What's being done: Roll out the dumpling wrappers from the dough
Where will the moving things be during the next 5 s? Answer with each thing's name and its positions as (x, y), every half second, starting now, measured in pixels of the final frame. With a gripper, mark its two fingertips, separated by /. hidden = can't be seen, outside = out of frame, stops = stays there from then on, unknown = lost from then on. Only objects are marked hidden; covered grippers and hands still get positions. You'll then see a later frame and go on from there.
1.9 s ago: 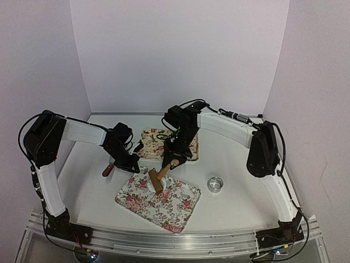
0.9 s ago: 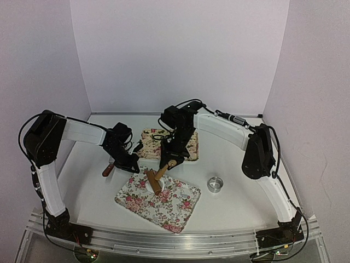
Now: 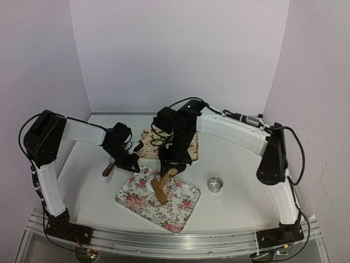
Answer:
wooden dough roller: (162, 186) (162, 172) (167, 178) (164, 179) (164, 179) (166, 179) (170, 178) (174, 177) (179, 161) (191, 162) (195, 164)
white dough: (155, 185) (156, 184) (160, 183) (159, 183) (159, 182) (159, 182) (159, 181) (158, 181) (149, 179) stops
white floral tray: (158, 198) (158, 198) (158, 198) (158, 198) (157, 197) (157, 197) (157, 197) (156, 196) (151, 192) stops
left gripper: (138, 173)/(140, 170) (138, 173)/(140, 170) (138, 173)/(140, 170) (138, 173)/(140, 170) (136, 173)/(138, 170) (135, 173)/(137, 171) (134, 174)/(136, 171) (132, 174)/(134, 172) (124, 174)/(126, 172) (129, 167)/(132, 164) (133, 167)/(137, 164)
right gripper: (161, 177)/(170, 179) (161, 165)/(170, 167) (166, 170)/(175, 171) (164, 171)/(172, 174) (165, 172)/(172, 175) (167, 172)/(174, 175) (170, 171)/(177, 174) (174, 170)/(181, 173) (177, 154)/(184, 155) (189, 153)/(196, 155) (192, 155)/(200, 157)

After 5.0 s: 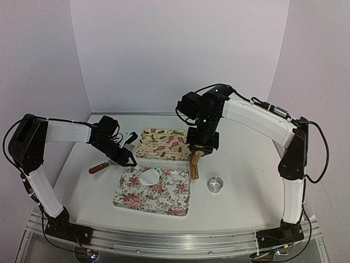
wooden dough roller: (195, 164) (193, 164) (191, 164) (194, 167) (186, 177) (179, 188) (173, 193) (173, 191) (174, 190) (172, 187) (171, 184)
white dough: (149, 177) (149, 177) (151, 178) (157, 180) (166, 185) (174, 190) (177, 192) (179, 191) (180, 191) (177, 187) (175, 183)
white floral tray: (153, 191) (153, 191) (155, 191) (168, 190) (176, 193) (185, 196) (188, 197) (191, 197) (192, 198) (189, 195) (186, 191)
metal ring cutter: (215, 185) (215, 185) (215, 185) (215, 184) (223, 178) (231, 172) (235, 170) stops
left gripper: (133, 167)/(137, 164) (138, 170)/(141, 168) (140, 170)/(142, 168) (140, 178)/(143, 176) (146, 188)/(149, 186) (152, 198)/(155, 196) (154, 202)/(157, 199) (155, 200)/(158, 198) (155, 198)/(158, 196) (152, 194)/(155, 192) (150, 191)/(153, 189)
right gripper: (192, 155)/(200, 157) (191, 155)/(199, 157) (190, 155)/(197, 157) (193, 158)/(200, 160) (186, 169)/(193, 172) (179, 181)/(186, 185) (173, 186)/(180, 190) (174, 183)/(180, 188) (176, 183)/(182, 188) (176, 180)/(181, 186) (175, 178)/(180, 184)

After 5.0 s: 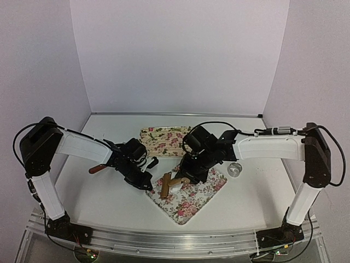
wooden dough roller: (171, 184) (174, 184) (183, 186) (188, 182) (170, 168) (162, 171) (162, 175) (163, 176) (166, 176) (168, 176) (170, 176)
white dough: (174, 182) (172, 180) (166, 175) (160, 176) (159, 175) (159, 177) (159, 177) (159, 178) (161, 177) stops
white floral tray: (186, 191) (183, 188) (173, 182) (169, 181) stops
left gripper: (150, 191)/(153, 188) (147, 188)/(150, 186) (138, 184)/(141, 182) (134, 185)/(137, 183) (133, 185)/(136, 183) (134, 187)/(136, 185) stops
right gripper: (175, 178)/(180, 184) (179, 179)/(184, 185) (188, 181)/(193, 186) (191, 175)/(197, 181) (172, 159)/(178, 164) (162, 162)/(169, 166) (164, 167)/(171, 171) (166, 168)/(173, 172) (170, 168)/(176, 172) (172, 168)/(178, 173) (174, 168)/(180, 173)

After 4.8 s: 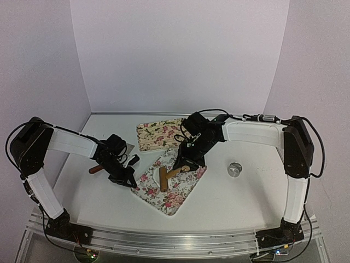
wooden dough roller: (169, 176) (171, 176) (173, 176) (175, 176) (176, 175) (182, 175) (187, 173) (184, 168) (167, 165) (163, 168) (162, 170)
right gripper: (173, 168)/(179, 173) (176, 169)/(182, 174) (177, 168)/(184, 173) (179, 168)/(185, 173) (180, 167)/(187, 172) (186, 167)/(192, 172) (190, 165)/(196, 169) (185, 159)/(193, 163) (168, 156)/(175, 160) (164, 160)/(171, 163) (163, 161)/(170, 165)

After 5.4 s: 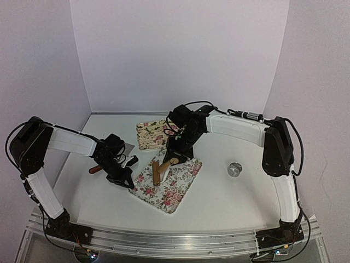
wooden dough roller: (161, 170) (160, 171) (163, 170) (166, 170) (170, 170) (173, 170) (175, 170) (177, 170) (180, 170) (186, 170) (183, 170)
right gripper: (163, 162)/(170, 167) (163, 163)/(170, 167) (166, 162)/(173, 167) (169, 162)/(176, 166) (174, 162)/(181, 166) (178, 162)/(184, 166) (179, 162)/(186, 166) (181, 162)/(188, 166) (184, 162)/(191, 166) (190, 162)/(196, 166) (185, 162)/(191, 166)

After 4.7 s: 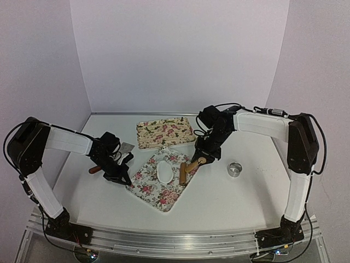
wooden dough roller: (188, 170) (180, 170) (171, 169) (167, 171) (167, 176) (171, 171) (178, 166) (184, 163) (183, 159) (178, 169) (178, 169)
white dough: (165, 172) (166, 175) (167, 177) (167, 178) (168, 179) (169, 178) (169, 176) stops
white floral tray: (163, 179) (165, 181) (168, 184) (168, 185) (168, 185) (169, 184) (169, 184) (169, 183) stops
left gripper: (130, 186)/(132, 184) (131, 188)/(134, 186) (133, 191)/(135, 189) (134, 192)/(136, 190) (134, 193)/(136, 191) (134, 192)/(136, 190) (135, 192)/(137, 190) stops
right gripper: (191, 162)/(198, 166) (181, 163)/(187, 166) (171, 163)/(177, 166) (165, 168)/(171, 170) (163, 175)/(170, 177) (165, 172)/(172, 175) (171, 167)/(178, 169) (180, 159)/(187, 162) (185, 151)/(192, 155) (182, 159)/(189, 163) (182, 159)/(189, 163)

